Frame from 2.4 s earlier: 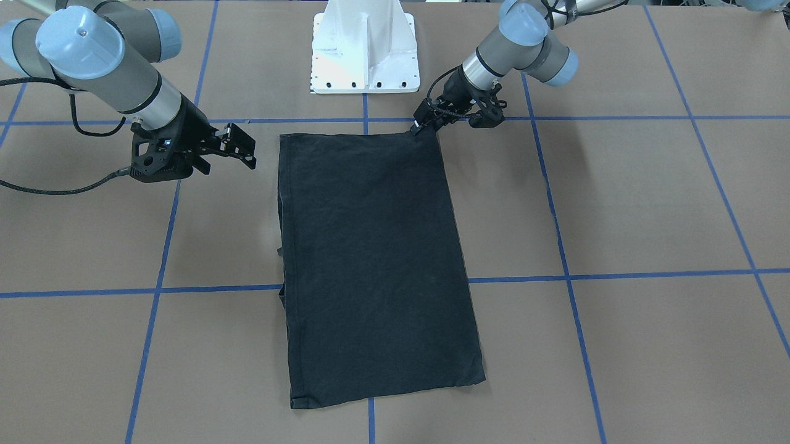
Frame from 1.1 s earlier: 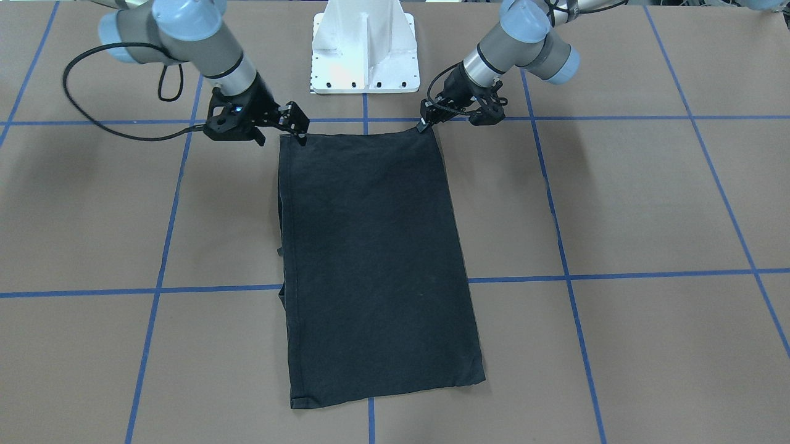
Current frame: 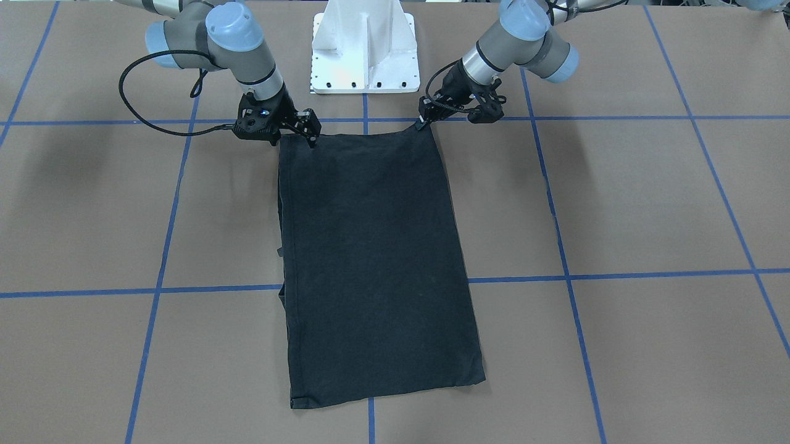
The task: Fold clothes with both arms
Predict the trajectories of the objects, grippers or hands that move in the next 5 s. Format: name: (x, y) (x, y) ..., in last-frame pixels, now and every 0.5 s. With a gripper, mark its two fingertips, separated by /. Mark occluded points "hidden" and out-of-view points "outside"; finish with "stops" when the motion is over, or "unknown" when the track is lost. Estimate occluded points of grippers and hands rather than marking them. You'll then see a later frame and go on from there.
black garment: (374, 268) (374, 268) (374, 267) (375, 263) (377, 259) (373, 240) (370, 221) (369, 220) (371, 244) (373, 259) (374, 262)
robot's left gripper: (417, 129)/(416, 129) (417, 130)/(417, 130) (418, 130)/(417, 130) (418, 130)/(418, 130) (423, 118)/(423, 118) (421, 98)/(421, 98) (415, 76)/(414, 76) (419, 102)/(419, 102) (446, 191)/(445, 191) (466, 250)/(466, 250) (461, 267)/(460, 268)
robot's right gripper: (313, 145)/(277, 144) (310, 148)/(279, 146) (300, 149)/(291, 148) (303, 147)/(302, 147) (306, 131)/(305, 131) (296, 99)/(295, 99) (291, 93)/(290, 93) (277, 133)/(276, 133) (277, 196)/(276, 196) (285, 261)/(284, 261) (289, 277)/(288, 276)

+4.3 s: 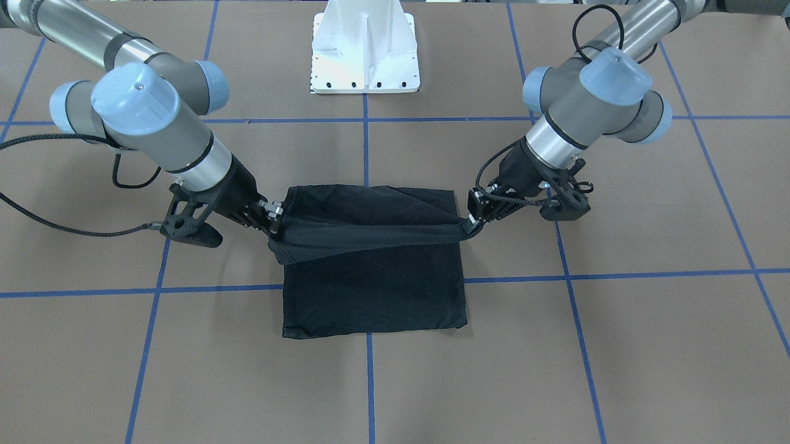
robot's left gripper: (467, 232)/(466, 232) (463, 261)/(462, 261) (465, 274)/(454, 276) (484, 275)/(452, 283) (486, 273)/(454, 281) (488, 272)/(455, 280) (489, 272)/(457, 280) stops
robot's right gripper: (280, 236)/(279, 236) (288, 275)/(287, 275) (290, 278)/(286, 277) (305, 279)/(267, 273) (332, 257)/(290, 260) (338, 239)/(306, 247) (331, 244)/(302, 253) (328, 251)/(300, 259) (333, 259)/(308, 266) (330, 262)/(306, 269) (319, 266)/(317, 266)

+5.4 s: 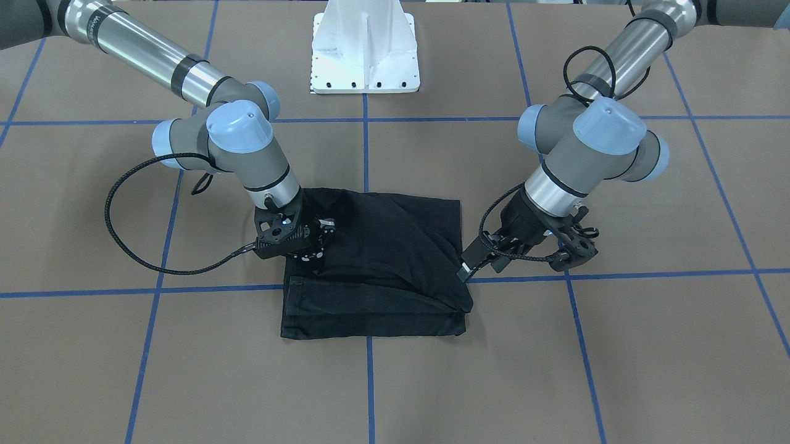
robot's left gripper: (493, 271)/(461, 279) (490, 267)/(458, 274) (489, 266)/(457, 273) (489, 265)/(457, 272) (513, 265)/(479, 266) (586, 259)/(548, 254) (697, 271)/(654, 267) outside/(760, 255) outside/(782, 244) outside outside
robot's right gripper: (319, 265)/(319, 265) (314, 272)/(313, 273) (306, 282)/(306, 282) (310, 286)/(296, 289) (280, 296)/(229, 306) (156, 287)/(99, 299) (60, 255)/(1, 261) outside outside outside outside

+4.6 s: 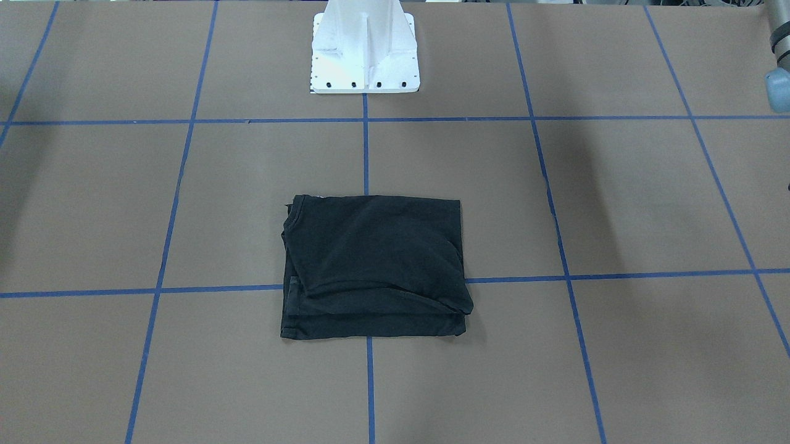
robot's left gripper: outside outside outside/(779, 171) outside/(778, 163) outside/(784, 160) outside/(785, 160) outside outside stops

